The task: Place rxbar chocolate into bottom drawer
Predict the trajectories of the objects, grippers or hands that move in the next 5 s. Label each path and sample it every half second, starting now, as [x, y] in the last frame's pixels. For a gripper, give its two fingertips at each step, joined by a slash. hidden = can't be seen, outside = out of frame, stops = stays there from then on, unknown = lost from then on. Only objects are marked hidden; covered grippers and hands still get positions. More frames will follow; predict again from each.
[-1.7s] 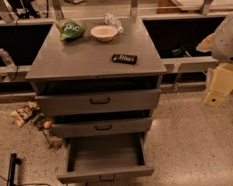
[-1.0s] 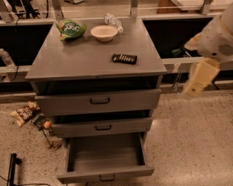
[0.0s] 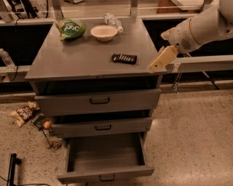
black rxbar chocolate bar: [125, 59] [125, 59] [125, 59] [125, 59] [125, 59] [125, 59] [125, 59] [124, 59] [124, 59] [124, 59] [130, 58]
robot gripper with yellow fingers: [149, 70]/[152, 62] [146, 67]/[150, 59] [144, 64]/[148, 56] [139, 62]/[143, 54] [131, 63]/[135, 53] [126, 64]/[134, 51] [123, 64]/[130, 51] [121, 63]/[126, 51] [121, 61]/[123, 53] [121, 61]/[123, 53] [127, 60]/[130, 52]

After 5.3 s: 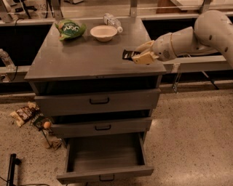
black rxbar chocolate bar: [135, 56] [131, 67] [126, 78] [121, 94] [117, 114] [115, 125] [114, 126] [110, 138] [106, 148] [105, 151] [106, 153]
robot gripper with yellow fingers: [133, 59]/[136, 50] [128, 70]/[131, 60] [123, 81]/[126, 70] [118, 98]/[120, 87] [114, 119]/[116, 107] [112, 130]/[114, 118] [111, 131]/[112, 119] [107, 142]/[109, 131] [104, 152]/[105, 142] [103, 155]/[104, 146] [104, 157]/[105, 148]

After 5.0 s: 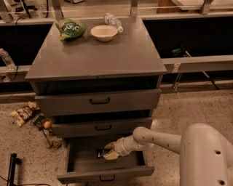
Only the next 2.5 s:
black rxbar chocolate bar: [106, 153] [107, 154] [108, 155] [108, 157] [108, 158] [108, 159]
robot gripper with yellow fingers: [104, 157]/[105, 148] [105, 157]/[106, 148] [106, 159]/[107, 150] [106, 160]/[107, 152] [108, 162]/[111, 152] [111, 162]/[115, 151]

